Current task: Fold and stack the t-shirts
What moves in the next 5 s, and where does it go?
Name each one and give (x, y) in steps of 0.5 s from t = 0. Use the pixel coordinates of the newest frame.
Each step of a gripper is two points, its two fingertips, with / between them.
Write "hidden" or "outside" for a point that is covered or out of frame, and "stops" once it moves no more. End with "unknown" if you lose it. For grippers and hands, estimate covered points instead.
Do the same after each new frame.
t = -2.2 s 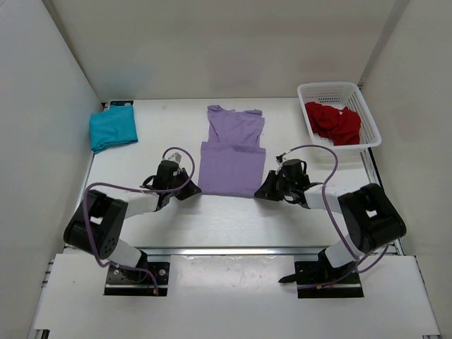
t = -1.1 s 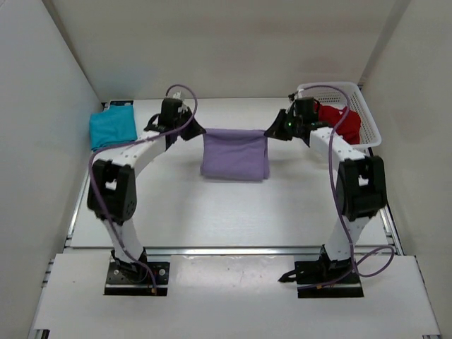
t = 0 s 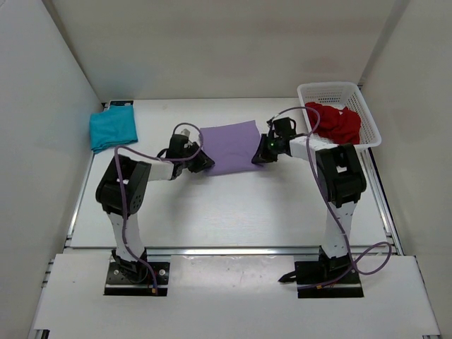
purple t-shirt: (231, 148) (230, 154) (235, 151) (193, 143) (149, 135) (105, 127) stops
red t-shirt: (335, 124) (335, 124) (335, 124) (335, 124) (335, 124) (335, 124) (335, 124) (334, 124) (306, 124) (265, 125) (229, 137)
robot's left gripper: (211, 165)/(214, 163) (194, 171)/(207, 161) (215, 155)/(215, 155) (190, 99)/(190, 99) (121, 153)/(125, 135) (170, 141)/(180, 127) (231, 177)/(247, 174) (234, 203)/(250, 205) (233, 202)/(249, 203) (215, 184)/(229, 179) (169, 172)/(178, 161)
robot's right gripper: (252, 161)/(253, 162) (251, 158)/(259, 160) (248, 169)/(256, 171) (253, 183)/(261, 184) (246, 189)/(254, 190) (247, 175)/(248, 175) (307, 129)/(309, 129) (323, 114)/(331, 118) (320, 112)/(322, 112) (288, 37)/(291, 37) (263, 103)/(264, 103)

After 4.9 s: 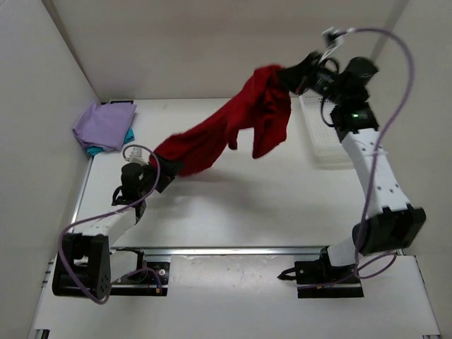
red t-shirt: (233, 126) (219, 168) (219, 168) (217, 168) (216, 167) (223, 169) (223, 169) (221, 131) (214, 115) (209, 150) (209, 150)
robot's left gripper: (175, 176)/(185, 165) (173, 174)/(175, 172) (162, 179)/(169, 171) (154, 181)/(162, 172) (153, 170)/(159, 163) (153, 169)/(160, 162) (162, 166)/(162, 166) (166, 86)/(166, 86) (119, 99)/(119, 98) (138, 179)/(140, 174) (144, 177)/(148, 169)
robot's right gripper: (271, 73)/(272, 72) (273, 133)/(281, 137) (260, 184)/(268, 185) (258, 183)/(260, 183) (281, 159)/(282, 160) (297, 184)/(298, 185) (286, 186)/(287, 186) (283, 119)/(284, 120) (288, 105)/(289, 105) (280, 203)/(282, 203) (280, 200)/(281, 200)

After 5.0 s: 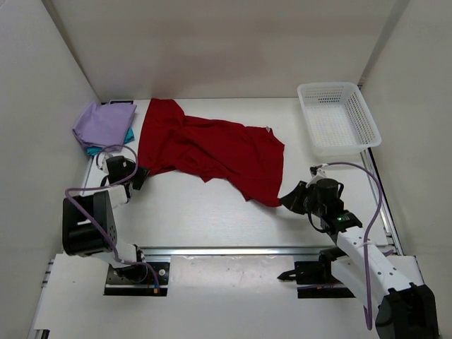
red t-shirt: (209, 150) (208, 145) (210, 157) (210, 157) (210, 157) (210, 157) (209, 157) (208, 159) (207, 160) (207, 160) (222, 140)
robot's left gripper: (145, 176)/(148, 169) (132, 147)/(132, 147) (123, 187)/(129, 169) (134, 185)/(138, 175) (133, 164)/(138, 154) (135, 172)/(139, 166) (133, 171)/(133, 171) (125, 202)/(128, 193) (134, 197)/(137, 187) (137, 188)/(137, 188) (132, 104)/(132, 104)
robot's right gripper: (280, 200)/(281, 200) (289, 173)/(290, 173) (285, 208)/(286, 208) (277, 207)/(279, 207) (277, 207)/(278, 207) (276, 205)/(278, 206) (277, 205)/(278, 205) (281, 207)/(282, 208) (279, 208)/(280, 209) (280, 206)/(281, 207) (318, 132)/(320, 132)

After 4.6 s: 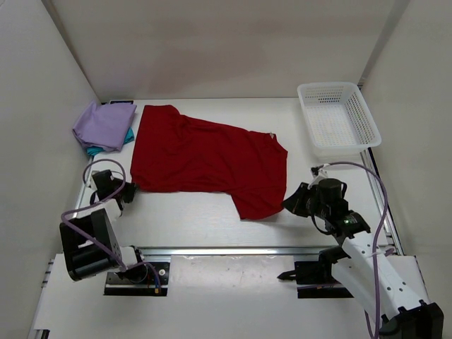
red t-shirt: (207, 160) (225, 136) (231, 140) (223, 108) (222, 83) (222, 150) (222, 157) (221, 153) (220, 147) stops
robot's left gripper: (138, 185)/(138, 185) (124, 93)/(124, 93) (131, 91)/(131, 91) (140, 59)/(140, 59) (120, 68)/(120, 68) (138, 178)/(138, 178) (138, 174)/(138, 174) (140, 153)/(140, 153) (142, 150)/(145, 147) (139, 167)/(141, 163) (140, 173)/(142, 168)
robot's right gripper: (281, 203)/(283, 203) (330, 112)/(332, 112) (329, 51)/(331, 51) (327, 36)/(329, 37) (336, 51)/(338, 51) (304, 194)/(306, 195) (294, 202)/(296, 203) (290, 144)/(291, 144) (285, 125)/(289, 126) (286, 156)/(288, 157) (288, 179)/(295, 183)

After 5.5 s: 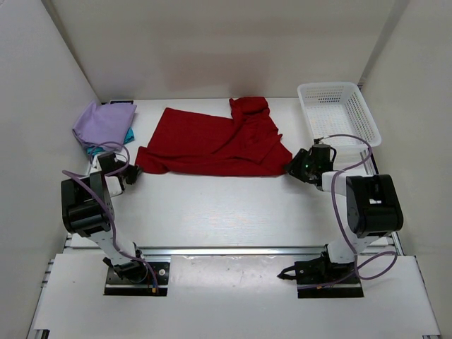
red t-shirt: (219, 143) (221, 138) (227, 127) (231, 118) (229, 110) (222, 121) (224, 138) (225, 153) (220, 164) stops
robot's left gripper: (141, 168)/(141, 168) (138, 150)/(138, 150) (109, 84)/(109, 84) (133, 86)/(133, 86) (141, 68)/(141, 68) (141, 115)/(141, 115) (150, 162)/(150, 162) (133, 178)/(133, 178) (124, 194)/(128, 188) (178, 178)/(181, 176) (186, 196)/(187, 195)
robot's right gripper: (285, 168)/(291, 172) (293, 160)/(294, 161) (336, 91)/(338, 91) (312, 61)/(314, 61) (314, 51)/(315, 52) (299, 109)/(301, 109) (296, 181)/(297, 182) (298, 195)/(300, 196) (298, 208)/(303, 213) (268, 195)/(270, 196) (261, 205)/(262, 206)

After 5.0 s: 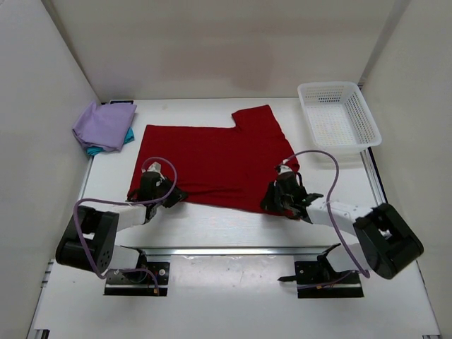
red t-shirt: (220, 166) (225, 178) (225, 179) (225, 179) (225, 179) (225, 179) (225, 179) (225, 179) (224, 179) (223, 181) (222, 186)
robot's left gripper: (186, 196)/(187, 195) (184, 191)/(188, 188) (157, 120)/(160, 118) (151, 132)/(156, 128) (148, 133)/(154, 130) (154, 132)/(154, 132) (157, 134)/(157, 134) (157, 135)/(157, 135) (157, 136)/(157, 136) (150, 138)/(150, 138) (141, 143)/(141, 143)
robot's right gripper: (261, 205)/(262, 206) (270, 194)/(274, 195) (253, 184)/(254, 184) (252, 186)/(254, 186) (250, 167)/(252, 167) (253, 139)/(258, 140) (269, 118)/(280, 119) (270, 120)/(277, 121) (271, 114)/(272, 115) (274, 136)/(276, 136) (284, 159)/(286, 160)

